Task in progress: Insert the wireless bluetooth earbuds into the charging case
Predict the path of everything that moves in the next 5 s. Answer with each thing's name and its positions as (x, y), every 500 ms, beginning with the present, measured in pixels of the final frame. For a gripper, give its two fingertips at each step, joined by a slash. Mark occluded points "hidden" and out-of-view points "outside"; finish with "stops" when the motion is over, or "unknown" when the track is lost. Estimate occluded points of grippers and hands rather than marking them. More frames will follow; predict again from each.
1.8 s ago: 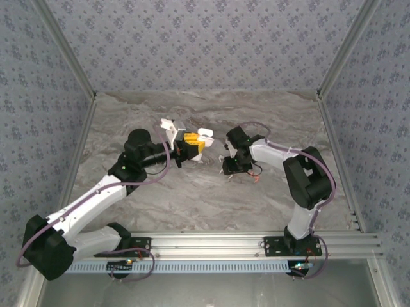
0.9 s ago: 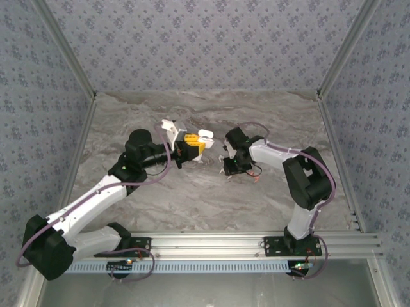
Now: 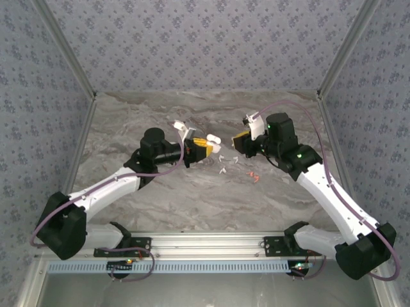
white charging case: (213, 144) (215, 146) (216, 147) (216, 147) (216, 147) (214, 143) (205, 133) (200, 127) (200, 127) (200, 129) (205, 133)
white earbud: (233, 143) (226, 142) (222, 142) (220, 144) (220, 144) (218, 142) (209, 133) (204, 128) (204, 128) (204, 129) (209, 132)
robot's left gripper: (210, 145)/(212, 147) (212, 148)/(214, 150) (212, 148)/(214, 150) (213, 148)/(214, 150) (213, 148)/(214, 150) (212, 144)/(213, 147) (199, 132)/(201, 134) (196, 130)/(198, 133) (196, 130)/(198, 133) stops
robot's right gripper: (233, 140)/(238, 137) (224, 139)/(228, 136) (222, 142)/(226, 138) (222, 145)/(225, 142) (220, 148)/(226, 142) (227, 141)/(235, 136) (231, 146)/(241, 143) (222, 172)/(231, 169) (221, 170)/(227, 168) (221, 169)/(225, 168) (229, 146)/(233, 144)

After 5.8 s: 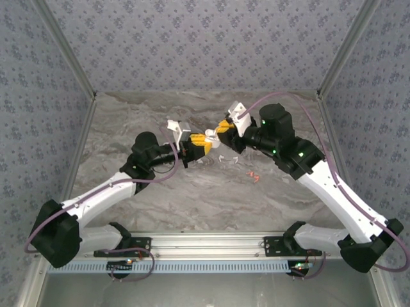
white charging case: (213, 139) (213, 139) (214, 140) (214, 140) (215, 139) (215, 140) (215, 140) (214, 140) (194, 142) (177, 149) (172, 159)
robot's left gripper: (209, 140)/(211, 143) (210, 141)/(211, 144) (210, 141)/(211, 144) (211, 142)/(212, 144) (210, 141)/(212, 144) (212, 142)/(213, 145) (211, 140)/(212, 143) (212, 140)/(213, 143) (192, 135)/(194, 136) (165, 158)/(167, 157) (168, 163)/(170, 162)
robot's right gripper: (217, 130)/(220, 125) (213, 134)/(217, 129) (210, 137)/(214, 133) (212, 137)/(219, 127) (225, 133)/(236, 124) (214, 136)/(225, 129) (211, 143)/(217, 136) (214, 143)/(222, 134) (237, 131)/(256, 128) (247, 137)/(267, 139) (247, 137)/(267, 139)

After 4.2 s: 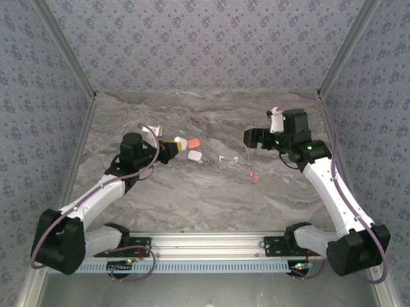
white charging case: (181, 143) (175, 153) (170, 163) stops
white charging case: (195, 155) (195, 155) (195, 155) (195, 155) (195, 155) (195, 155) hidden hidden (204, 144) (207, 145) (210, 147)
robot's left gripper: (177, 143)/(180, 144) (167, 165)/(169, 164) (167, 163)/(170, 161) (158, 163)/(167, 158) (135, 148)/(151, 143) (133, 153)/(150, 147) (133, 153)/(150, 147) (133, 155)/(150, 149) (143, 152)/(157, 147) (183, 138)/(191, 140) (203, 144)/(208, 147)
robot's right gripper: (245, 135)/(265, 135) (247, 137)/(267, 139) (246, 139)/(267, 141) (237, 148)/(258, 147) (204, 159)/(220, 147) (192, 162)/(204, 149) (192, 165)/(201, 153) (194, 164)/(199, 156) (203, 158)/(208, 151) (215, 154)/(220, 145) (213, 152)/(218, 143)

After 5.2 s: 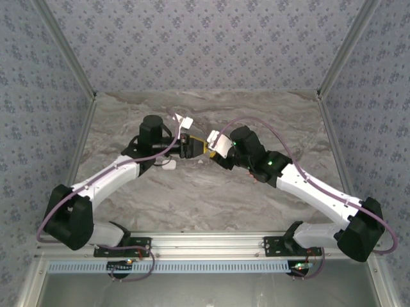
white charging case: (211, 148) (211, 148) (211, 146) (210, 141) (209, 138) stops
robot's left gripper: (206, 144)/(210, 146) (209, 145)/(211, 146) (208, 143)/(210, 144) (207, 139)/(209, 142) stops
robot's right gripper: (212, 152)/(217, 144) (210, 154)/(216, 145) (214, 154)/(226, 137) (220, 143)/(230, 131) (216, 141)/(225, 130) (219, 132)/(227, 123) (223, 129)/(232, 121) (247, 147)/(258, 146) (237, 153)/(246, 152) (232, 157)/(240, 156) (234, 159)/(239, 157)

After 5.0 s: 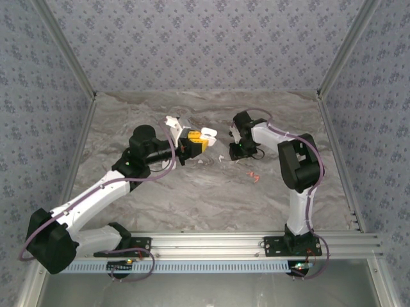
white charging case: (208, 137) (209, 138) (211, 139) (216, 142) (216, 143) (216, 143) (217, 144) (214, 142) (208, 137) (204, 138) (202, 139)
white earbud: (236, 161) hidden hidden (229, 138) (222, 139) (220, 140) (220, 142) (218, 141) (212, 136) (209, 138) (206, 139)
robot's left gripper: (205, 138)/(207, 141) (206, 138)/(208, 141) (208, 139)/(210, 142) (213, 142)/(214, 145) (213, 143)/(215, 146) (214, 144)/(215, 147) (214, 145)/(215, 147) (214, 145)/(216, 147) (207, 138)/(208, 141) (199, 139)/(202, 142) (199, 141)/(201, 143)
robot's right gripper: (234, 159)/(239, 157) (236, 156)/(240, 154) (241, 137)/(245, 135) (230, 138)/(233, 134) (224, 138)/(227, 134) (221, 140)/(224, 136) (221, 144)/(224, 140) (222, 144)/(230, 133) (232, 131)/(244, 127) (220, 152)/(231, 149) (213, 156)/(221, 152)

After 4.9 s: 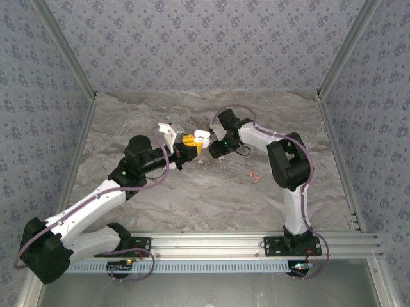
white charging case: (202, 139) (202, 139) (202, 139) (202, 140) (205, 140) (209, 141) (212, 141) (215, 141) stops
white earbud: (206, 139) (206, 139) (206, 139) (207, 140) (209, 140) (213, 141) hidden hidden hidden (220, 141) hidden
white earbud: (221, 158) (221, 158) hidden (220, 164) (226, 150) (231, 132) (223, 134) (214, 136) stops
robot's left gripper: (199, 140)/(201, 143) (199, 141)/(201, 143) (199, 141)/(202, 144) (200, 141)/(202, 144) (200, 140)/(203, 143) (208, 143)/(209, 145) (212, 142)/(214, 145) stops
robot's right gripper: (213, 155)/(221, 151) (215, 157)/(221, 154) (217, 160)/(223, 157) (219, 160)/(222, 158) (227, 149)/(230, 148) (233, 125)/(237, 123) (217, 132)/(220, 129) (212, 136)/(215, 132) (211, 139)/(214, 135) (219, 127)/(231, 115) (214, 139)/(226, 130)

